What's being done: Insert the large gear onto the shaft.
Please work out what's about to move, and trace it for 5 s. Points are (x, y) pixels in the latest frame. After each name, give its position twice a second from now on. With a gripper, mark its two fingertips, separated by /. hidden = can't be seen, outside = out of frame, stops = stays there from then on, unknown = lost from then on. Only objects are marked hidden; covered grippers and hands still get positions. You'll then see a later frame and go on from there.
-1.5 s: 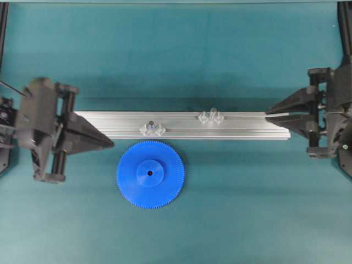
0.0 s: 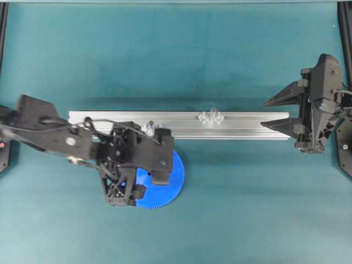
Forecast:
large blue gear: (150, 174) (150, 174) (150, 174) (150, 174) (150, 174) (150, 174) (150, 174) (151, 175) (154, 175) (174, 162) (196, 131)
left gripper: (140, 152)/(136, 188) (149, 156)/(144, 190) (152, 157)/(146, 190) (152, 158)/(148, 187) (152, 159)/(148, 186) (152, 161)/(148, 185) (152, 162)/(147, 185) (153, 162)/(149, 185) (156, 162)/(152, 185) (178, 148)/(171, 173) (202, 116)/(192, 141)
right gripper: (262, 104)/(260, 123) (262, 105)/(260, 124) (262, 108)/(260, 127) (266, 106)/(263, 126) (266, 107)/(264, 127) (267, 108)/(265, 128) (267, 109)/(265, 129) (268, 109)/(266, 129) (268, 109)/(266, 129) (268, 109)/(266, 129) (274, 107)/(273, 128)

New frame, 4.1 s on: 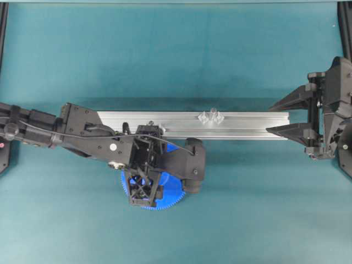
large blue gear: (155, 174) (178, 159) (200, 125) (213, 115) (217, 112) (216, 111) stops
left gripper: (157, 162)/(153, 185) (182, 145)/(175, 170) (206, 110)/(195, 135) (218, 100)/(209, 124) (222, 96)/(212, 120) (221, 96)/(211, 119) (221, 96)/(211, 119) (221, 95)/(211, 119) (220, 95)/(211, 119) (217, 95)/(209, 119) (217, 94)/(209, 118)
right gripper: (268, 109)/(266, 129) (268, 109)/(266, 129) (276, 107)/(274, 128) (283, 103)/(282, 124) (284, 103)/(283, 123) (284, 103)/(283, 123) (284, 102)/(283, 123) stops

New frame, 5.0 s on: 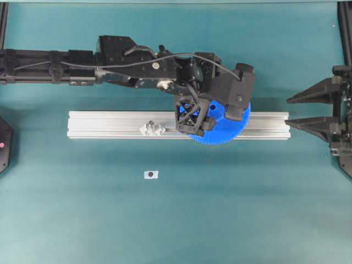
left gripper: (217, 94)/(209, 118) (218, 93)/(210, 117) (219, 94)/(211, 117) (218, 95)/(210, 119) (217, 97)/(209, 123) (215, 96)/(207, 126) (206, 89)/(202, 122) (193, 84)/(191, 120) (164, 90)/(162, 125) (131, 96)/(129, 127) (94, 102)/(91, 129)
right gripper: (287, 101)/(285, 122) (287, 101)/(285, 122) (287, 101)/(285, 122) (287, 101)/(285, 122) (287, 101)/(285, 122) (287, 101)/(285, 121) (290, 101)/(289, 121) (294, 101)/(292, 121) (299, 102)/(297, 122) stops

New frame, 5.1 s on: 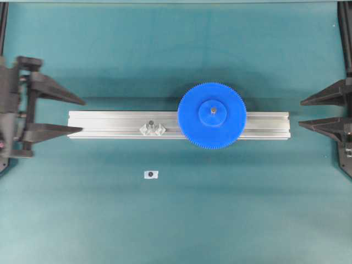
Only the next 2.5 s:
left gripper: (86, 103)/(83, 129) (65, 105)/(64, 131) (52, 107)/(50, 132) (49, 108)/(47, 133) (48, 110)/(47, 135) (49, 114)/(48, 138)

